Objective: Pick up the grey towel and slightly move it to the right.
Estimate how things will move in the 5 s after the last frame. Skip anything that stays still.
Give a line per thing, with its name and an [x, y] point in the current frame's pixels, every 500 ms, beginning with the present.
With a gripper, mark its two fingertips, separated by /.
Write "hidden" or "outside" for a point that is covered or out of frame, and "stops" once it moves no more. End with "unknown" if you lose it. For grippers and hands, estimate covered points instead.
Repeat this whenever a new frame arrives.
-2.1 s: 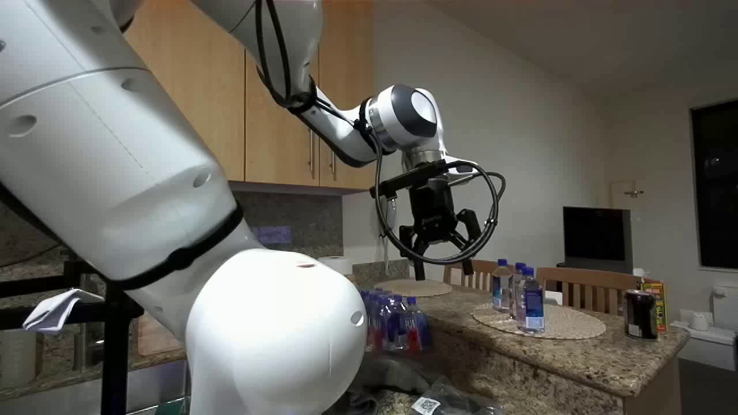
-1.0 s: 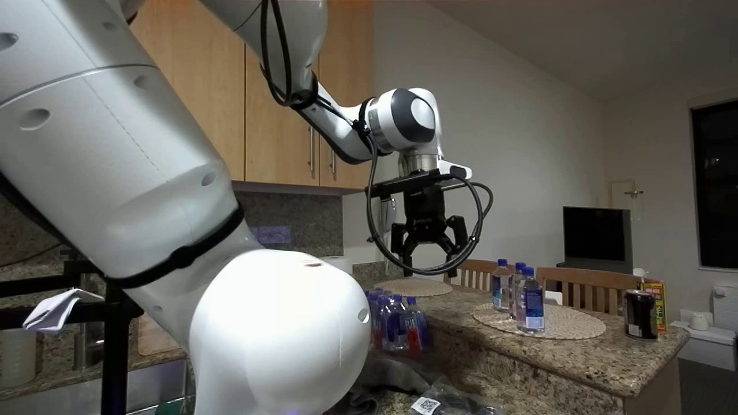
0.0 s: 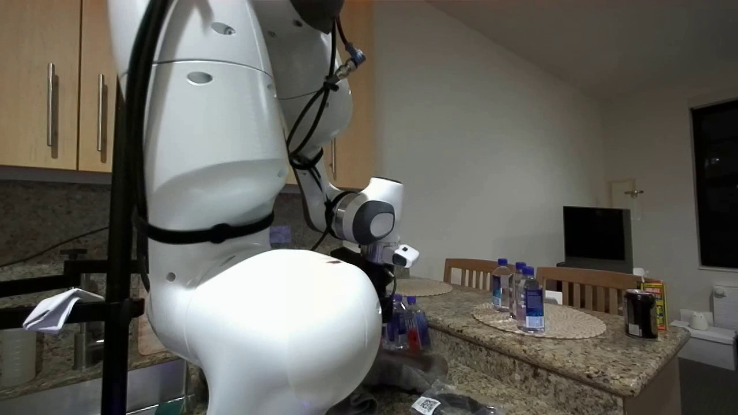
gripper: [378, 334]/[366, 314] [376, 340]/[365, 319] [383, 347]/[371, 326] [383, 367]/[370, 340] [375, 386]/[363, 357] [368, 383]/[355, 355] [358, 381]/[350, 364] [356, 377]/[354, 373] [365, 372]/[363, 369] [375, 360]/[373, 357] [389, 348]/[387, 346]

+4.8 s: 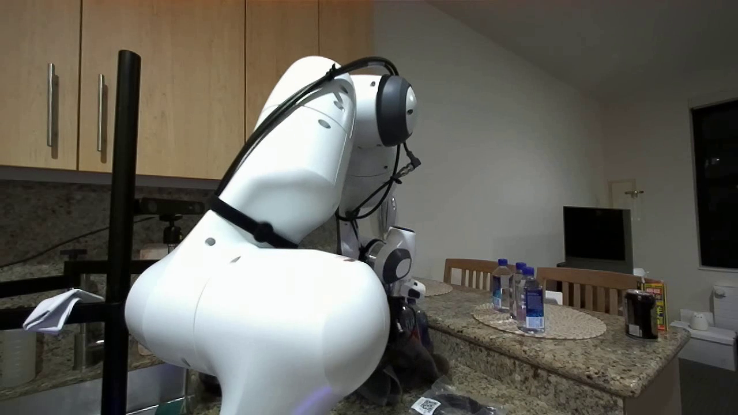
grey towel: [385, 373] [395, 369] [405, 369] [411, 369] [420, 372] [432, 377] [445, 383] [451, 391] [453, 401] [456, 409] [457, 410]
gripper: [384, 351]/[382, 348] [398, 346]/[396, 344] [407, 344]/[405, 342] [410, 348]/[407, 346] [404, 335]/[401, 333] [414, 332]/[412, 330] [431, 349]/[427, 347] [450, 373]/[446, 369] outside outside outside

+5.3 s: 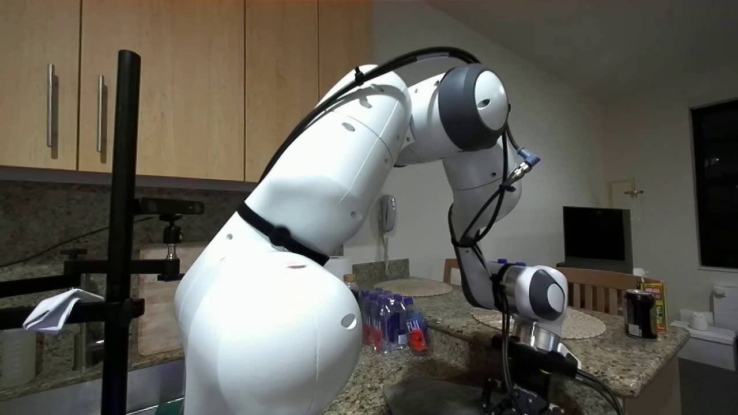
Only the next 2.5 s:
gripper: outside outside/[504, 411] [556, 380]/[508, 364] [538, 348]/[494, 333] [499, 332]/[458, 320] [464, 326]/[429, 316]

